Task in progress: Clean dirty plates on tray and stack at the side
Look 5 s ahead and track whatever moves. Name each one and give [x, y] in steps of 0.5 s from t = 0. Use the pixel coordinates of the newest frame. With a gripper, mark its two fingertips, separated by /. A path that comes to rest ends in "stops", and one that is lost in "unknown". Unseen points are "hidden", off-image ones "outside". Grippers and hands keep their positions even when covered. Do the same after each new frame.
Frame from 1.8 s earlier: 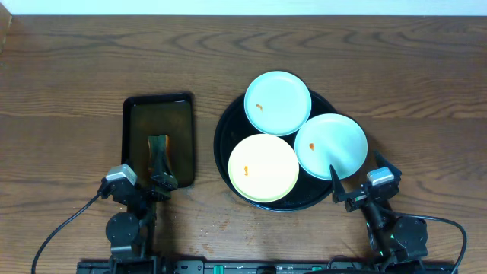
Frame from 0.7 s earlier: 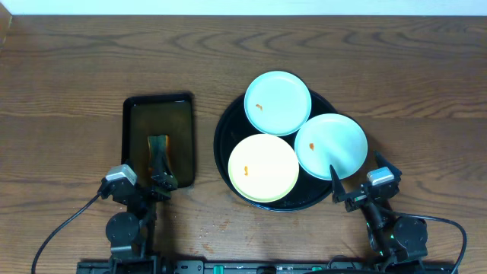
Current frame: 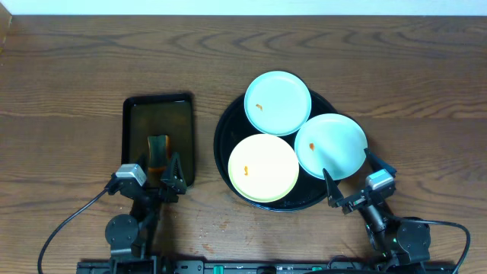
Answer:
green and orange sponge: [158, 153] [158, 153] [158, 153] [158, 153] [160, 154] [161, 155] [162, 154] [162, 148] [161, 143] [163, 142] [170, 126]
robot's left gripper: [144, 155]/[176, 154] [132, 142]/[167, 139] [135, 143]/[170, 135] [145, 153]/[163, 147] [160, 158]/[162, 158] [151, 149]/[166, 145] [159, 147]/[166, 146] [157, 144]/[159, 143] [149, 142]/[164, 139] [158, 150]/[168, 147] [163, 143]/[164, 142]
robot's right gripper: [325, 169]/[363, 151] [333, 153]/[374, 134] [313, 118]/[349, 105] [308, 120]/[334, 110] [306, 121]/[331, 111] [307, 121]/[332, 111] [308, 123]/[332, 114] [310, 123]/[331, 117] [299, 126]/[319, 121] [300, 108]/[323, 102] [303, 97]/[321, 95]

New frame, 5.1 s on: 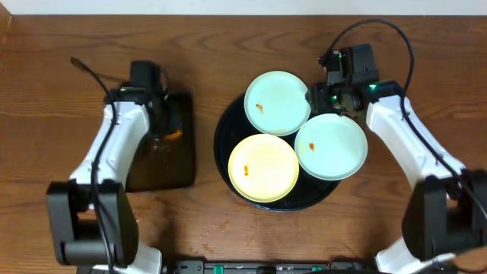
green and orange sponge: [171, 123] [220, 105] [257, 96] [269, 102] [266, 107] [250, 99] [247, 90] [261, 94] [270, 104] [251, 90] [231, 90]
light blue plate: [278, 103] [278, 103] [278, 103] [278, 104] [277, 104] [275, 105] [278, 105] [281, 106] [281, 106] [279, 107] [282, 117]
light blue plate: [331, 147] [332, 148] [332, 149] [332, 149] [332, 149] [334, 150] [334, 152] [335, 153] [335, 152] [336, 151] [339, 158]
yellow plate: [263, 168] [263, 168] [263, 168] [263, 168] [264, 169] [266, 170] [266, 170] [266, 170] [266, 170] [268, 173] [271, 183]
robot's left gripper: [168, 130]/[170, 129] [233, 100]/[234, 100] [253, 101]/[255, 101] [272, 110]/[273, 110] [255, 112]/[256, 112] [240, 97]/[242, 97] [235, 95]/[237, 96] [263, 98]/[265, 98] [262, 111]/[264, 112] [238, 93]/[239, 94] [217, 89]/[219, 89]
robot's right gripper: [307, 96]/[323, 95] [308, 101]/[316, 102] [305, 104]/[306, 104] [306, 105]/[306, 105] [306, 106]/[306, 106] [304, 110]/[304, 110] [305, 111]/[305, 111] [312, 113]/[312, 113] [312, 110]/[312, 110] [310, 113]/[310, 113] [312, 115]/[312, 115]

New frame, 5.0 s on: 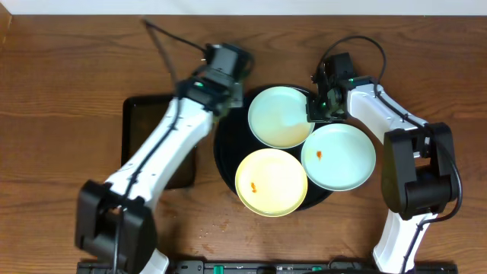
green and orange sponge: [231, 90] [179, 113] [165, 139] [167, 146] stops
light blue plate: [282, 117] [282, 117] [284, 114] [288, 102] [287, 97] [285, 93] [276, 100] [282, 96] [284, 94] [301, 90] [318, 85]
robot's left gripper: [217, 89]/[219, 89] [165, 121]/[167, 120] [157, 141]/[168, 138] [151, 135]/[173, 128] [143, 130]/[173, 120] stops
robot's right gripper: [312, 115]/[312, 115] [307, 114]/[313, 114] [312, 114]/[312, 114] [320, 91]/[320, 91] [312, 87]/[312, 87] [312, 79]/[312, 79] [291, 86]/[291, 86] [303, 81]/[303, 81] [304, 80]/[304, 80] [323, 82]/[323, 82] [392, 84]/[392, 84]

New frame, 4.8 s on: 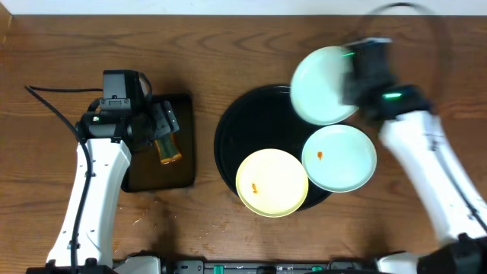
light blue plate: [326, 85] [305, 84] [290, 84] [293, 85] [305, 87] [325, 88] [370, 104] [432, 128] [436, 131] [425, 130] [416, 129]
robot's right gripper: [367, 83]/[367, 83] [367, 79]/[367, 79] [309, 70]/[309, 70] [312, 69]/[312, 69] [312, 69]/[312, 69] [321, 70]/[321, 70] [439, 103]/[439, 103] [480, 156]/[480, 156] [460, 152]/[460, 152] [436, 148]/[444, 159] [382, 108]/[397, 114]

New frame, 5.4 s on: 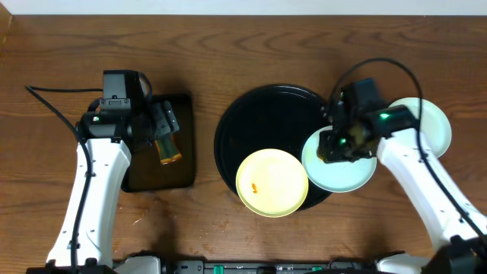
green and orange sponge: [167, 146] [167, 146] [167, 146] [167, 146] [167, 146] [167, 146] [167, 146] [182, 140] [207, 128] [259, 124] [285, 123]
light blue plate: [339, 158] [339, 158] [337, 154] [325, 134] [302, 125] [301, 128] [300, 130] stops
yellow plate: [272, 183] [272, 183] [271, 183] [268, 182] [267, 183] [265, 185] stops
robot's left gripper: [142, 130]/[174, 120] [142, 130]/[174, 120] [142, 130]/[174, 120] [142, 130]/[174, 121] [142, 130]/[174, 120] [144, 128]/[175, 118] [153, 149]/[172, 141] [166, 147]/[167, 147] [173, 134]/[175, 133] [271, 115]/[273, 115] [296, 131]/[298, 131]
robot's right gripper: [319, 153]/[330, 152] [371, 155]/[390, 162] [364, 171]/[368, 173] [357, 141]/[357, 141] [332, 135]/[332, 135] stops

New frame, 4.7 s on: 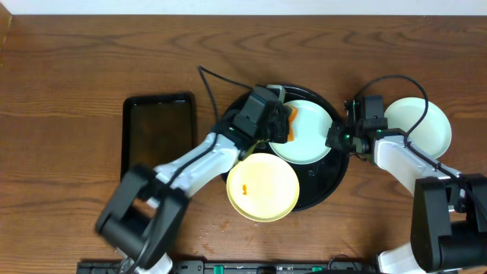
green and orange sponge: [288, 123] [283, 122] [275, 114] [279, 112] [278, 125] [202, 123] [161, 136] [161, 145] stops
light blue plate: [301, 132] [300, 132] [299, 133] [298, 135] [298, 135] [300, 135] [309, 134] [319, 133] [323, 134] [325, 126] [312, 113]
robot's left gripper: [287, 122]/[288, 122] [291, 132]/[292, 132] [270, 113]/[271, 113] [276, 116]/[277, 117] [292, 128]/[294, 128] [186, 116]/[188, 116] [150, 138]/[157, 137] [147, 140]/[170, 134] [145, 137]/[171, 130] stops
robot's right gripper: [331, 136]/[331, 136] [331, 138]/[331, 138] [329, 139]/[329, 139] [329, 140]/[329, 140] [329, 140]/[329, 140] [333, 135]/[333, 135] [337, 134]/[337, 134] [361, 132]/[362, 132] [353, 138]/[362, 140] [360, 135]/[360, 135] [343, 99]/[343, 99]

